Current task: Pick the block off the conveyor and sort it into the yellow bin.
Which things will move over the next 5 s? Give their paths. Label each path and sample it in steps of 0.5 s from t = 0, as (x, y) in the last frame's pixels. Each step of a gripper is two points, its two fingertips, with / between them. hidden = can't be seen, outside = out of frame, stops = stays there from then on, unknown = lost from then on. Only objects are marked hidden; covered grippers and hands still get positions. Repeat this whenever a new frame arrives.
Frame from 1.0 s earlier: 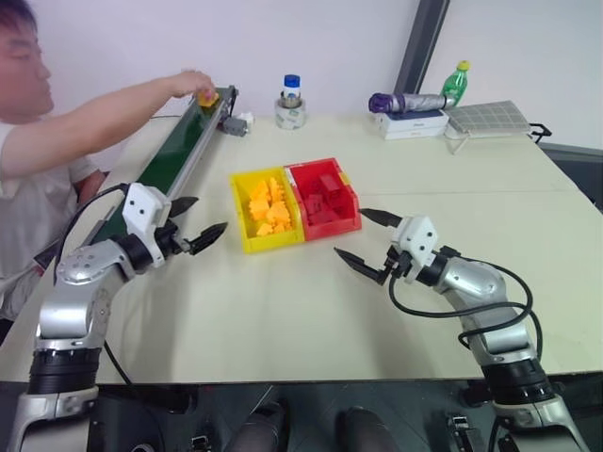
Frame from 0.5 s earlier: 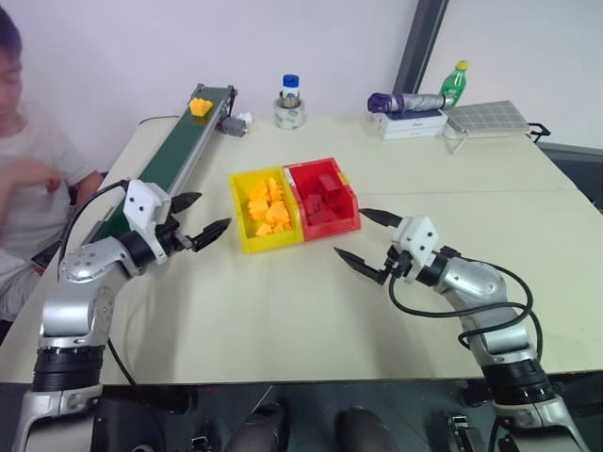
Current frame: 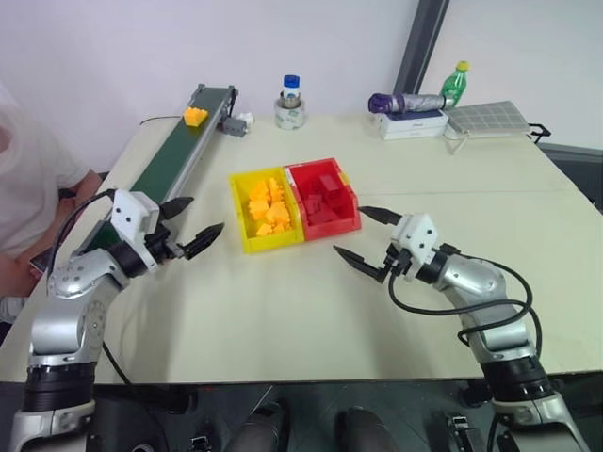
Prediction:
yellow toy block: (195, 117) (188, 127) (180, 139) (172, 152) (162, 167) (151, 183) (138, 201) (152, 186) (239, 198) (256, 215) (252, 218)
left gripper: (194, 198)/(224, 223) (117, 207)/(160, 221) (83, 221)/(129, 224) (71, 226)/(117, 224) (83, 210)/(129, 210) (104, 191)/(144, 191) (119, 197)/(149, 198) (137, 179)/(159, 180) (227, 178)/(255, 182) (236, 179)/(270, 189) (224, 181)/(254, 200)

